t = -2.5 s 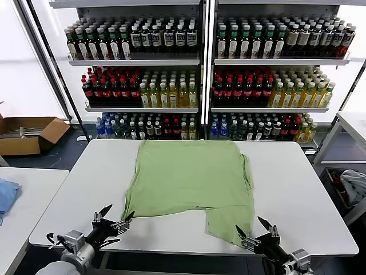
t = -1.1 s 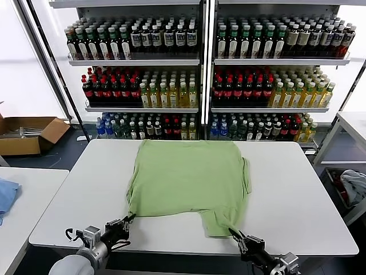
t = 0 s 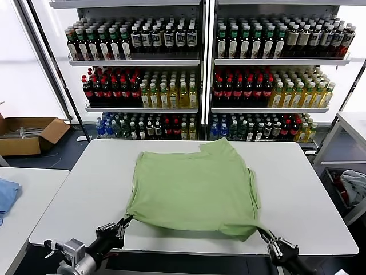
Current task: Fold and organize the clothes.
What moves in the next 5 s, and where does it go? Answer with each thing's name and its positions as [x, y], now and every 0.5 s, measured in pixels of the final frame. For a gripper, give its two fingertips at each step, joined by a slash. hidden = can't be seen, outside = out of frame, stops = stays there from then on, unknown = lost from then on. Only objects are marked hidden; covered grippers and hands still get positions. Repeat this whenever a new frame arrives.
green polo shirt: [196, 190] [195, 179] [195, 179] [195, 180] [194, 184] [193, 189] [193, 195] [192, 205] stops
robot's left gripper: [132, 213]/[133, 214] [136, 191]/[137, 192] [129, 185]/[136, 187] [125, 195]/[143, 201] [133, 202]/[143, 205] [134, 205]/[135, 205] [124, 218]/[125, 218] [110, 215]/[119, 217] [103, 198]/[123, 203] [115, 181]/[133, 186] [123, 170]/[140, 174]
robot's right gripper: [257, 209]/[256, 209] [247, 183]/[245, 184] [251, 182]/[240, 185] [259, 197]/[241, 202] [252, 203]/[245, 205] [249, 209]/[247, 210] [252, 228]/[250, 228] [261, 220]/[251, 224] [262, 183]/[243, 190] [246, 159]/[230, 165] [237, 153]/[222, 158]

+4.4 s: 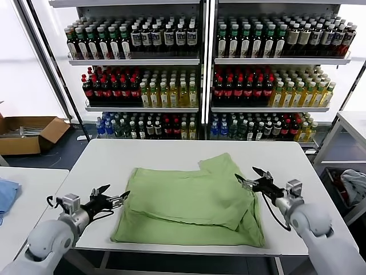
green polo shirt: [190, 205] [190, 205] [190, 205] [190, 205] [190, 205] [189, 203] [189, 210] [189, 215] [189, 219] stops
robot's left gripper: [112, 184]/[131, 190] [122, 171]/[139, 175] [128, 168]/[144, 172] [136, 173]/[144, 175] [141, 168]/[142, 169] [133, 164]/[134, 165] [128, 181]/[129, 181] [119, 199]/[125, 201] [110, 209]/[129, 210] [115, 218]/[134, 216] [123, 218]/[129, 218]
robot's right gripper: [248, 163]/[232, 168] [239, 152]/[224, 157] [231, 158]/[217, 162] [224, 161]/[218, 163] [218, 155]/[217, 155] [228, 159]/[227, 159] [244, 186]/[242, 186] [262, 202]/[254, 202] [285, 203]/[265, 204] [293, 202]/[272, 203] [293, 199]/[272, 200]

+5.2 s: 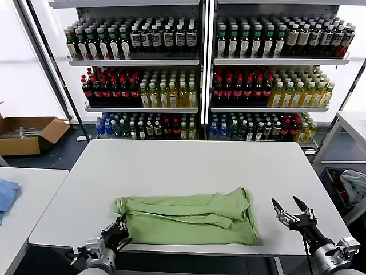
green polo shirt: [188, 219] [160, 211] [131, 203] [130, 203] [137, 206] [143, 209] [143, 209] [143, 209] [144, 209] [135, 207] [106, 199]
robot's left gripper: [123, 214]/[125, 214] [83, 190]/[85, 189] [71, 162]/[73, 162] [124, 170]/[125, 170] [162, 196]/[166, 198] [161, 191]/[178, 196] [108, 181]/[130, 182] [107, 196]/[127, 195] [118, 200]/[129, 199] [117, 199]/[119, 199] [60, 185]/[61, 185]
robot's right gripper: [293, 195]/[272, 196] [293, 184]/[272, 186] [295, 184]/[274, 185] [294, 185]/[273, 186] [294, 187]/[273, 187] [291, 189]/[271, 189] [285, 192]/[265, 193] [294, 196]/[273, 196] [295, 195]/[274, 195] [292, 193]/[272, 194] [289, 192]/[268, 192]

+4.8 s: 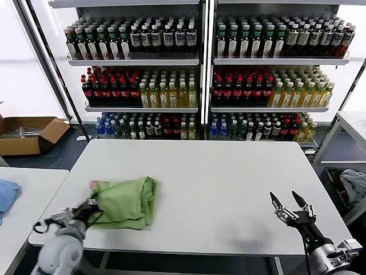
green polo shirt: [120, 204] [84, 192] [79, 187] [121, 191] [149, 194] [156, 195] [167, 195] [186, 196] [198, 196] stops
robot's left gripper: [93, 194]/[94, 193] [31, 166]/[33, 165] [79, 172]/[80, 172] [148, 180]/[150, 180] [181, 174]/[189, 171] [148, 166]/[164, 157] [125, 163]/[142, 153] [117, 162]/[134, 152] [118, 163]/[135, 154] [106, 160]/[128, 155] [104, 165]/[128, 166]
robot's right gripper: [291, 192]/[270, 193] [291, 191]/[270, 191] [292, 187]/[270, 187] [280, 190]/[258, 192] [253, 194]/[233, 195] [209, 197]/[190, 200] [187, 194]/[177, 196] [207, 196]/[206, 196] [235, 189]/[227, 192] [261, 185]/[241, 191] [287, 188]/[263, 192]

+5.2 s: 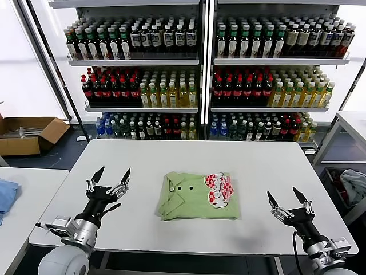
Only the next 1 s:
robot's left gripper: [105, 168]/[129, 169] [105, 173]/[129, 176] [94, 180]/[118, 183]
robot's right gripper: [292, 189]/[268, 192] [302, 190]/[278, 193] [308, 193]/[283, 196]

